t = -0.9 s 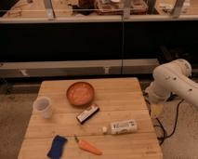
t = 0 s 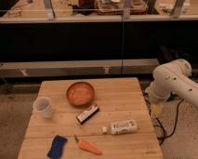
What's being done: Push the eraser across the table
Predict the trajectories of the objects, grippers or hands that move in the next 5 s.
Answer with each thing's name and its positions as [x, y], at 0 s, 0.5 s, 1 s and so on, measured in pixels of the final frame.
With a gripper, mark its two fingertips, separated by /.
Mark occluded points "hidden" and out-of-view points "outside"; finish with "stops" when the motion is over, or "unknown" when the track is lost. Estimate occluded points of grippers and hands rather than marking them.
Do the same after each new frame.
robot's right gripper: [153, 116]/[147, 93] [153, 116]/[147, 93] [153, 116]/[147, 93] [145, 113]/[139, 91] [138, 111]/[132, 89] [134, 110]/[127, 88] [132, 109]/[124, 88] [130, 109]/[123, 88] [129, 108]/[121, 88] [128, 109]/[120, 88] [127, 109]/[119, 88]

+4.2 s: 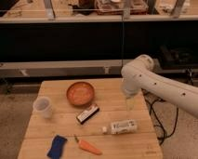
robot's right gripper: [128, 109]/[121, 88] [128, 109]/[120, 88] [127, 109]/[119, 88] [126, 109]/[118, 89] [125, 109]/[117, 89] [125, 110]/[116, 90] [124, 110]/[116, 90] [124, 110]/[115, 90] [123, 110]/[115, 90] stops

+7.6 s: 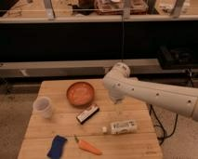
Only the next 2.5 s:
robot's right gripper: [119, 113]/[112, 93] [119, 113]/[112, 93] [118, 113]/[111, 93] [116, 113]/[108, 94] [112, 112]/[104, 93] [111, 111]/[103, 93]

